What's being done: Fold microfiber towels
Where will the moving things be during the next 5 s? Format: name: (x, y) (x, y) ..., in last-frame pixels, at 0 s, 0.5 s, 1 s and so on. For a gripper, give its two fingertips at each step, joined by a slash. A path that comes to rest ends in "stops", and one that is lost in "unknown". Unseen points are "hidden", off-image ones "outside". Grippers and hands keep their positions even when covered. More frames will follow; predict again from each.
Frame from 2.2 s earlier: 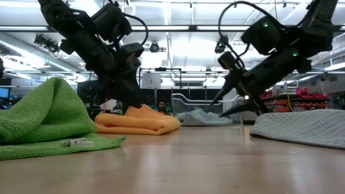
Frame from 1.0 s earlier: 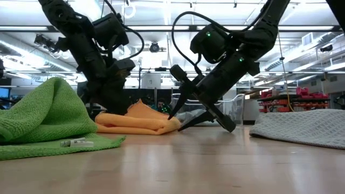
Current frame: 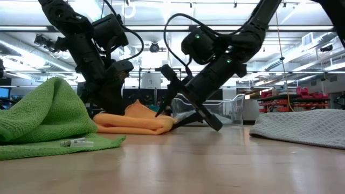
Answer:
orange microfiber towel: (135, 121) (121, 119) (120, 119) (125, 120) (148, 114) (172, 97) (188, 86) (195, 82) (192, 84) (195, 93) (203, 104)
robot's left gripper: (118, 118)/(122, 115) (117, 118)/(121, 116) (112, 119)/(117, 117) (106, 98)/(110, 96) (99, 96)/(102, 95) (102, 95)/(106, 93) (104, 94)/(108, 92) (106, 93)/(110, 91) (109, 91)/(113, 90) (113, 88)/(117, 86) (114, 88)/(118, 86)
robot's right gripper: (158, 119)/(170, 132) (132, 118)/(143, 131) (143, 126)/(144, 128) (150, 126)/(150, 126) (163, 98)/(164, 99) (178, 75)/(178, 75) (193, 62)/(193, 62) (193, 61)/(193, 61) (195, 64)/(195, 64) (199, 75)/(199, 75) (210, 103)/(210, 103)

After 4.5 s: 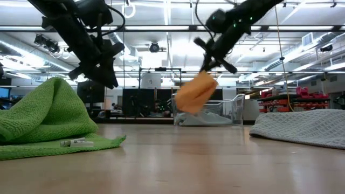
orange microfiber towel: (195, 93) (203, 104) (207, 110) (211, 108) (219, 103) (219, 105) (219, 106) (219, 107) (219, 109) stops
robot's right gripper: (199, 75)/(199, 75) (210, 103)/(210, 103) (214, 103)/(215, 104) (212, 102)/(218, 104) (220, 86)/(227, 88) (222, 91)/(229, 93) (217, 83)/(223, 84) (224, 85)/(225, 85) (228, 106)/(228, 106) (227, 95)/(228, 95) (221, 101)/(221, 101)

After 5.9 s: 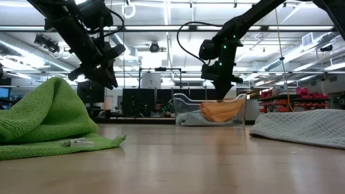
robot's left gripper: (113, 89)/(117, 87) (113, 89)/(117, 87) (111, 87)/(114, 84) (106, 70)/(110, 64) (48, 87)/(56, 81) (3, 105)/(13, 104) outside/(9, 123) outside/(7, 126) outside outside outside
robot's right gripper: (219, 101)/(219, 101) (207, 74)/(207, 74) (217, 15)/(217, 16) outside outside outside outside outside outside outside outside

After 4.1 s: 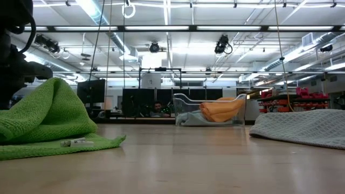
robot's left gripper: outside outside outside outside/(1, 131) outside/(1, 131) outside/(4, 131) outside/(7, 130) (2, 134)/(14, 132) (6, 136)/(25, 132) (18, 135)/(32, 131) (26, 133)/(37, 130)

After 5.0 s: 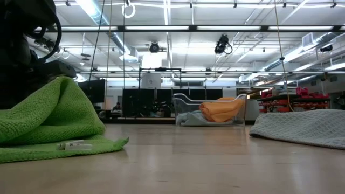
green microfiber towel: (53, 125) (56, 125) (65, 123) (97, 113) (129, 102) (151, 97) (169, 96) (192, 95) (205, 95) (206, 94) (209, 90)
robot's left gripper: (26, 133)/(37, 130) (63, 121)/(64, 121) (85, 108)/(85, 108) (108, 84)/(108, 84) outside (194, 12)/(194, 12) outside outside (200, 6)/(200, 6) (202, 5)/(202, 5) outside
robot's right gripper: outside outside (259, 1)/(260, 1) (267, 47)/(267, 48) (236, 61)/(236, 61) (216, 11)/(216, 17) (200, 61)/(201, 62) (204, 69)/(204, 69) (215, 36)/(215, 36) (207, 49)/(213, 58) (204, 62)/(216, 74)

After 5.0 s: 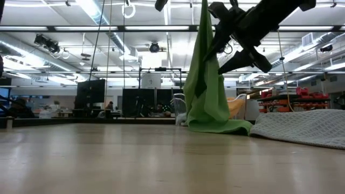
green microfiber towel: (209, 90) (209, 89) (209, 88) (210, 87) (211, 86) (212, 85) (219, 75) (215, 60) (195, 63) (187, 65) (168, 67)
robot's left gripper: outside outside outside (203, 2)/(203, 2) outside (200, 4)/(200, 4) (194, 14)/(194, 14) (168, 11)/(168, 11) outside outside (116, 11)/(116, 11)
robot's right gripper: (204, 62)/(216, 74) (207, 66)/(217, 75) (207, 83)/(217, 90) (208, 87)/(219, 94) (214, 91)/(223, 96) (225, 93)/(226, 94) (249, 76)/(249, 76) (254, 18)/(254, 18) outside (220, 6)/(220, 6) (199, 25)/(199, 25)

